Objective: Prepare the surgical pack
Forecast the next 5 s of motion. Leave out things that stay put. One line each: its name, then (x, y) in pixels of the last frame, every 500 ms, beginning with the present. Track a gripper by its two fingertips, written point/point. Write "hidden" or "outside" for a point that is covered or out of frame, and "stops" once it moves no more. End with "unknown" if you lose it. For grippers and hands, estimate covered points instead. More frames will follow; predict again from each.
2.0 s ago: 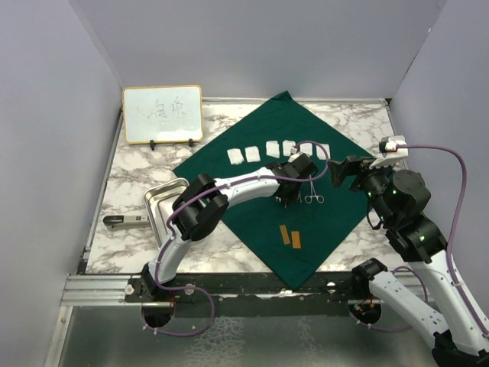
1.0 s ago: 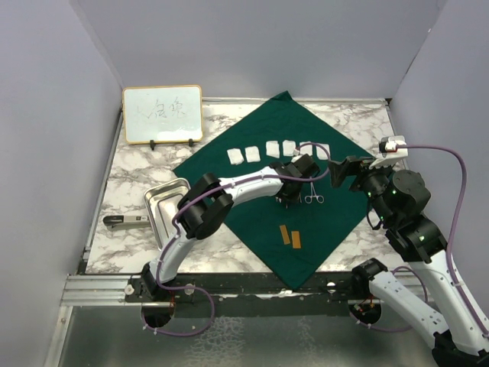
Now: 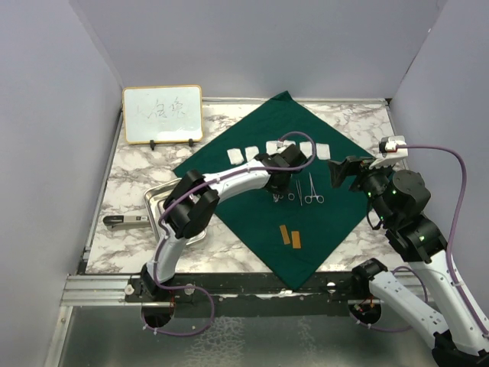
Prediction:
thin steel instrument: (278, 190) (240, 180) (200, 202) (185, 217) (186, 217) (186, 217) hidden hidden hidden hidden hidden
robot's left gripper: (279, 193)/(279, 193) (248, 182)/(249, 182) (187, 197)/(187, 197) (181, 216)/(182, 216) (180, 213)/(191, 209) (216, 188)/(229, 186) (278, 186)/(286, 186) (293, 189)/(302, 189) (295, 190)/(303, 190) (297, 192)/(300, 192) (298, 186)/(299, 186)

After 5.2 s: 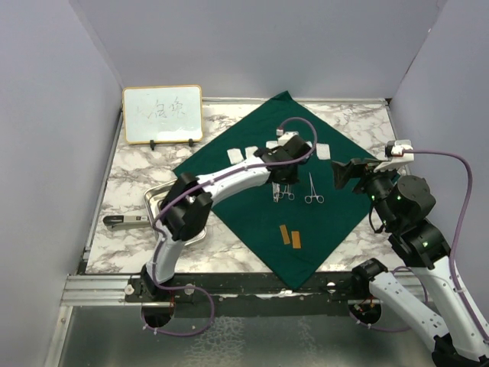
steel tweezers: (290, 183) (206, 189) (192, 209) (189, 215) (189, 216) hidden hidden hidden hidden hidden hidden
robot's left gripper: (289, 180)/(289, 180) (205, 184)/(206, 184) (178, 206)/(179, 206) (178, 204)/(185, 202) (215, 174)/(229, 171) (278, 177)/(291, 179) (291, 176)/(302, 177) (266, 170)/(275, 170) (272, 173)/(278, 174) (272, 169)/(275, 169) (270, 170)/(273, 171)

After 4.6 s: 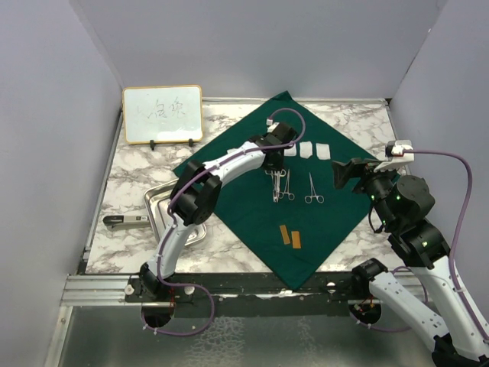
long ring-handled forceps: (278, 182) (278, 182) (279, 181) (279, 179) (275, 176) (269, 176) (268, 176) (266, 180) (265, 181) (263, 183) (251, 181)
robot's left gripper: (272, 169)/(275, 169) (270, 170)/(273, 171) (270, 171)/(271, 171) (270, 169)/(271, 169) (269, 162)/(270, 162) (266, 163)/(267, 163) (268, 160)/(269, 160) (264, 167)/(264, 168) (264, 169)/(265, 169) (262, 174)/(264, 174) (256, 169)/(256, 169)

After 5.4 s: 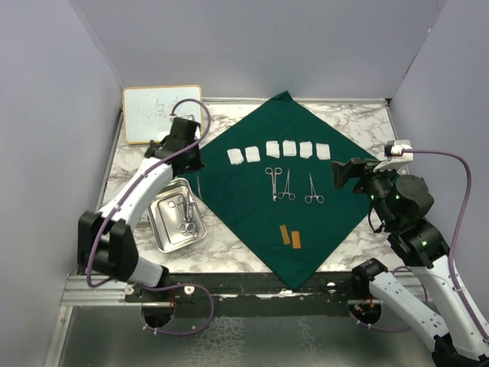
long ring-handled forceps: (197, 177) (180, 209) (178, 213) stops
steel surgical scissors: (274, 181) (274, 181) (274, 181) (274, 181) (274, 181) (273, 181) (273, 181) (272, 181) (271, 177) (253, 175) (223, 188)
robot's left gripper: (199, 166)/(199, 166) (178, 191)/(178, 191) (174, 195)/(184, 190) (207, 176)/(223, 172) (265, 178)/(277, 178) (267, 188)/(277, 189) (268, 189)/(276, 190) (270, 189)/(272, 189) (270, 185)/(272, 185) (257, 186)/(259, 186) (209, 184)/(211, 184)

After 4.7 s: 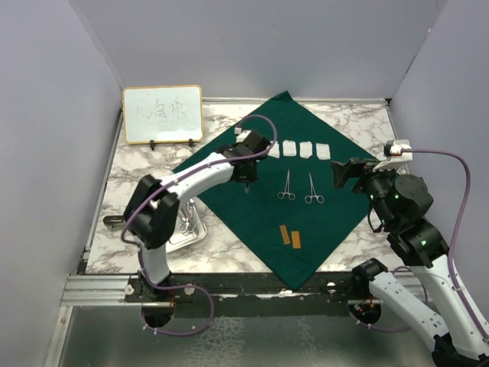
steel surgical scissors: (246, 174) (207, 198) (176, 218) hidden hidden hidden hidden (170, 216) stops
robot's left gripper: (245, 179)/(247, 179) (192, 195)/(194, 195) (173, 221)/(175, 220) (173, 205)/(186, 200) (230, 175)/(243, 173) (274, 174)/(286, 175) (283, 179)/(292, 181) (285, 185)/(291, 186) (287, 186)/(288, 186) (286, 184)/(286, 184) (275, 192)/(277, 193)

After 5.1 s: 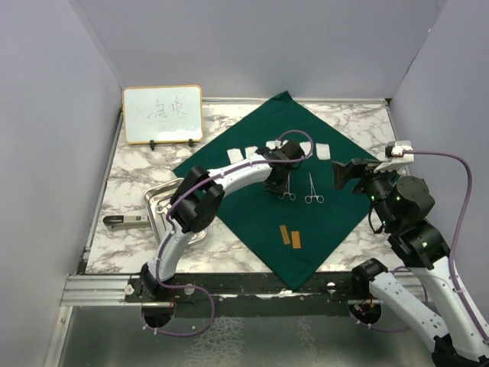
robot's right gripper: (334, 161)/(365, 159) (334, 161)/(365, 159) (334, 161)/(365, 159) (330, 161)/(360, 159) (306, 184)/(323, 182) (291, 196)/(304, 195) (284, 194)/(295, 194) (282, 198)/(293, 199) (283, 196)/(294, 196) (288, 195)/(297, 196) (293, 200)/(297, 201)

